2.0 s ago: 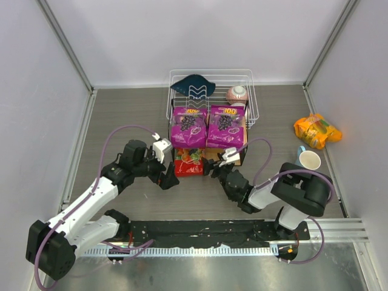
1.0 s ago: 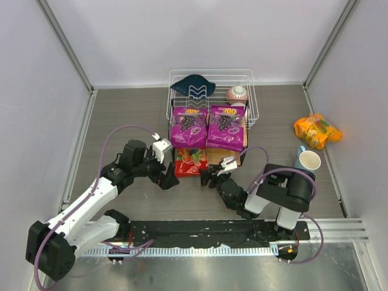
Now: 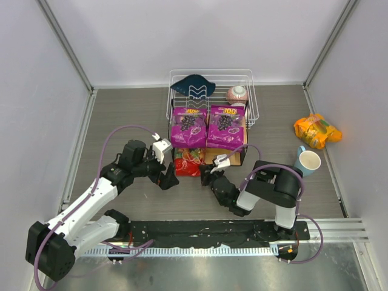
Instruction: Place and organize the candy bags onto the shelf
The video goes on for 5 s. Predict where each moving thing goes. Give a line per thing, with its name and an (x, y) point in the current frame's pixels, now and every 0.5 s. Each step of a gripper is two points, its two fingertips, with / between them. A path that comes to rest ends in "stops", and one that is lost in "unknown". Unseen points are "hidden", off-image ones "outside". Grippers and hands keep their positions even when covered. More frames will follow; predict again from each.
red candy bag: (190, 156) (190, 153) (191, 150) (190, 148) stops
robot's right gripper: (201, 164)/(201, 164) (200, 160)/(200, 160) (204, 157)/(204, 157) (202, 155)/(202, 155) (196, 155)/(203, 154) (196, 164)/(206, 161) (219, 158)/(230, 157) (260, 125)/(273, 131) (295, 121)/(307, 133) (307, 131)/(318, 146) (317, 130)/(328, 145)

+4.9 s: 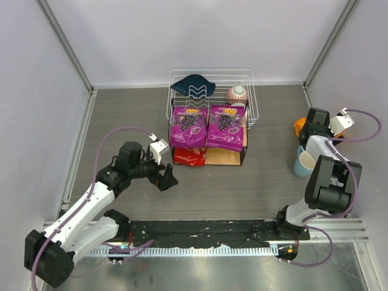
orange candy bag: (316, 131) (316, 131) (318, 129) (305, 119) (299, 72) (228, 91) (215, 161) (202, 201) (202, 202) (202, 198) (202, 196)
robot's right gripper: (317, 131)/(327, 146) (317, 124)/(328, 138) (318, 129)/(322, 134) (311, 117)/(311, 117) (308, 73)/(308, 73) (249, 88)/(249, 87) (231, 152)/(231, 152) (210, 194)/(210, 194) (210, 191)/(211, 191) (203, 198)/(216, 194) (213, 181)/(213, 181)

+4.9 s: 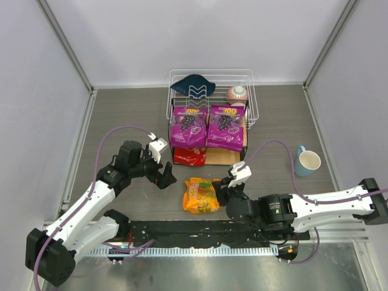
orange candy bag: (202, 196) (203, 196) (206, 198) (206, 199) (207, 199) (207, 199) (207, 199) (206, 201) (203, 204) stops
robot's right gripper: (213, 182)/(215, 182) (204, 182)/(204, 182) (203, 195)/(203, 195) (199, 195)/(202, 193) (213, 183)/(222, 179) (226, 176)/(226, 176) (224, 180)/(224, 180) (224, 187)/(224, 187) (219, 201)/(219, 201) (216, 200)/(227, 196) (211, 203)/(226, 199)

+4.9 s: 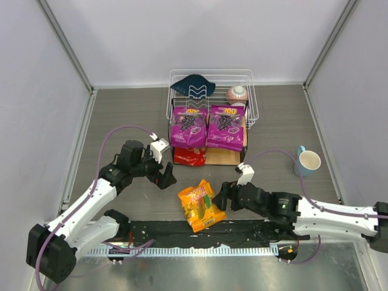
orange candy bag: (201, 206) (201, 206) (200, 206) (201, 205) (213, 191) (224, 178) (224, 171) (225, 166) (223, 162) (223, 158) (223, 158)
robot's right gripper: (213, 200)/(228, 197) (204, 204)/(218, 200) (204, 210)/(217, 206) (206, 205)/(206, 205) (221, 191)/(221, 191) (232, 180)/(232, 180) (231, 173)/(231, 173) (230, 168)/(230, 168) (229, 162)/(229, 162) (224, 157)/(232, 157) (226, 157)/(237, 157)

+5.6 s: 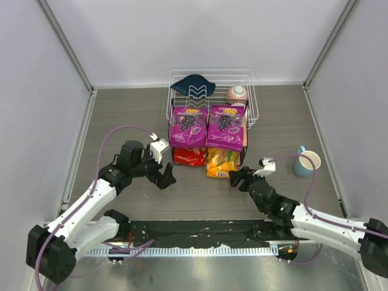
orange candy bag: (223, 158) (224, 159) (224, 160) (224, 158) (224, 155) (224, 151) (224, 149) stops
robot's right gripper: (230, 171)/(242, 173) (227, 174)/(238, 175) (232, 173)/(232, 173) (232, 170)/(233, 170) (233, 166)/(233, 166) (233, 162)/(233, 162) (232, 157)/(232, 157) (230, 155)/(235, 155) (226, 155)/(236, 153) (221, 173)/(233, 170) (218, 172)/(232, 166)

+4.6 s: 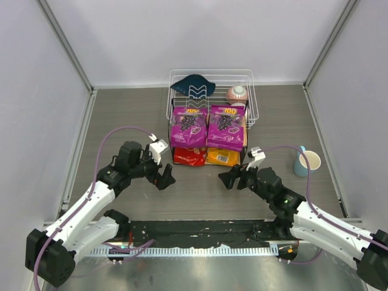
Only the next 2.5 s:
robot's left gripper: (162, 166)/(175, 180) (158, 164)/(173, 176) (156, 162)/(172, 174) (152, 165)/(169, 176) stops
robot's right gripper: (220, 174)/(233, 170) (217, 170)/(231, 163) (222, 184)/(234, 177) (222, 183)/(234, 177) (223, 177)/(235, 172) (223, 175)/(236, 170)

